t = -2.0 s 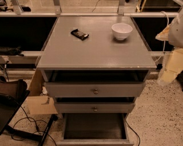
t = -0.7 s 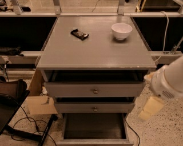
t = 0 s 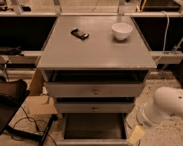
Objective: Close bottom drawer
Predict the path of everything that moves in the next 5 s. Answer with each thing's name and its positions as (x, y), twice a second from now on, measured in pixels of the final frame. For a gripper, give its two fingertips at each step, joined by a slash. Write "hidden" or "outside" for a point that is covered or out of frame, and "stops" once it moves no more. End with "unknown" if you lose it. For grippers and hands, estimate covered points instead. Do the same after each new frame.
gray drawer with round knob: (95, 129) (95, 129) (95, 129) (95, 129) (95, 129) (95, 129) (95, 129) (95, 129) (95, 129) (95, 126) (95, 123)
robot gripper with yellow fingers: (137, 119)/(128, 144) (137, 119)/(129, 145) (132, 123)/(124, 145) (125, 135)/(117, 145) (119, 143)/(112, 145) (116, 145)/(110, 145) (113, 145)/(108, 145) (109, 145)/(106, 145) (106, 145)/(104, 145) (103, 145)/(102, 145) (101, 141)/(100, 145)

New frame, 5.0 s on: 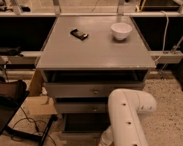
gray drawer with round knob: (95, 123) (95, 122) (95, 119) (95, 117) (95, 116) (95, 115) (95, 114) (95, 113) stops
robot gripper with yellow fingers: (101, 141)/(100, 145) (100, 138)/(99, 142) (100, 136)/(99, 140) (99, 133)/(98, 137) (98, 130)/(98, 133) (98, 128)/(98, 130) (99, 126)/(98, 129) (99, 124)/(98, 127) (98, 124)/(98, 127) (99, 123)/(97, 129) (100, 120)/(95, 133)

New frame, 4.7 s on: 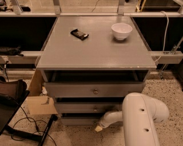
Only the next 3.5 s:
robot gripper with yellow fingers: (99, 121)/(96, 130) (100, 119)/(95, 134) (101, 119)/(97, 133) (104, 119)/(100, 129) (109, 116)/(106, 124) (113, 114)/(109, 123) (118, 113)/(115, 123) (123, 113)/(119, 123)

